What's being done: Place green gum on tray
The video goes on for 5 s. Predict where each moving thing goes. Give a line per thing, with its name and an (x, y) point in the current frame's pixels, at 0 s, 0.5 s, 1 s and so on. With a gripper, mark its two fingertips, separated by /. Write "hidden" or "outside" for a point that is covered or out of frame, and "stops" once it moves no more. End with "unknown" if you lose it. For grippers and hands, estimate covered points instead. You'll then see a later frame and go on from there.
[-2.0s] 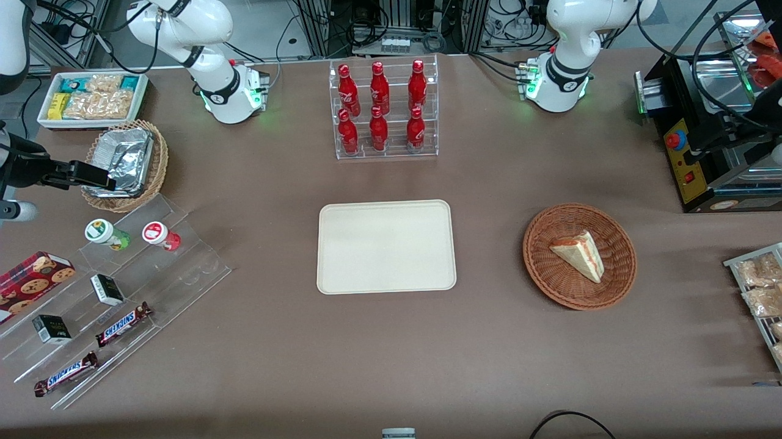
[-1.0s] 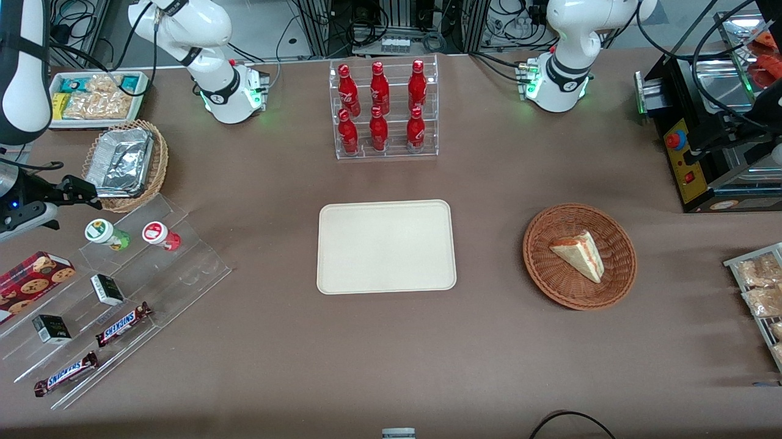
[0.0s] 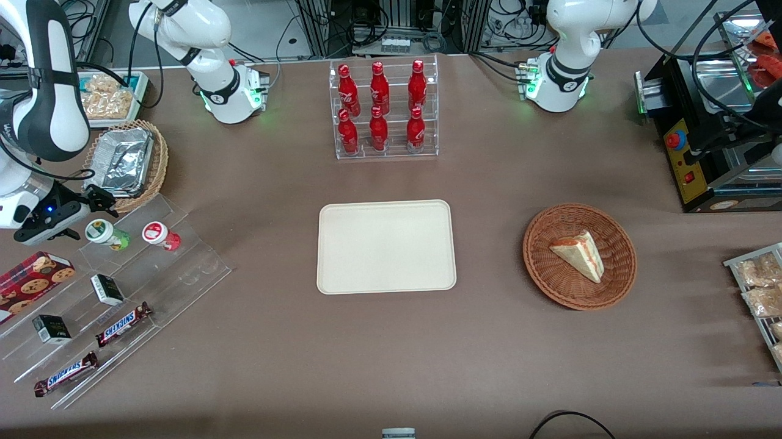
green gum canister with white lid: (106, 234) (106, 234) (106, 234) (113, 231) (122, 227) (132, 222) (194, 212) (275, 208) hidden (372, 222) (382, 223)
gripper: (80, 237)/(115, 216) (82, 240)/(117, 220) (84, 241)/(118, 221) (93, 239)/(114, 227) (75, 230)/(97, 216) (103, 224)/(125, 210) (170, 216)/(194, 204) (260, 199)/(284, 191) (325, 213)/(347, 208) (362, 220)/(382, 216) (374, 220)/(394, 217)

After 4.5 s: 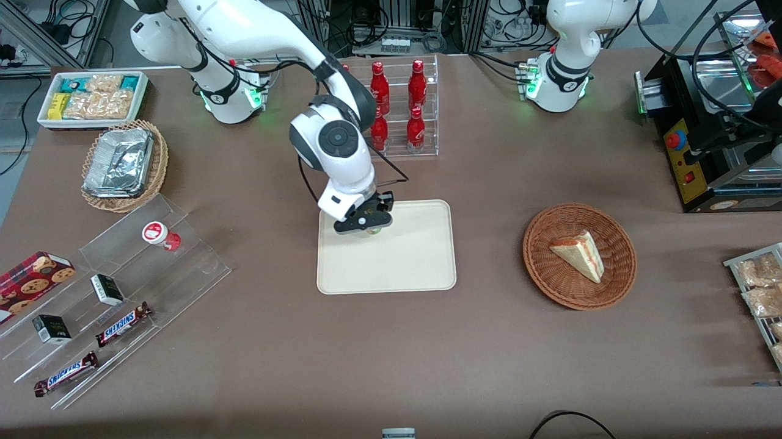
gripper: (360, 220)/(381, 216) (374, 220)/(394, 217) (374, 222)/(393, 219) (371, 223)/(395, 219) (363, 223)/(396, 218) (324, 202)/(361, 197) (246, 182)/(287, 176) (159, 189)/(200, 183) (107, 191)/(147, 187) (82, 190)/(122, 189) (71, 192)/(112, 191)

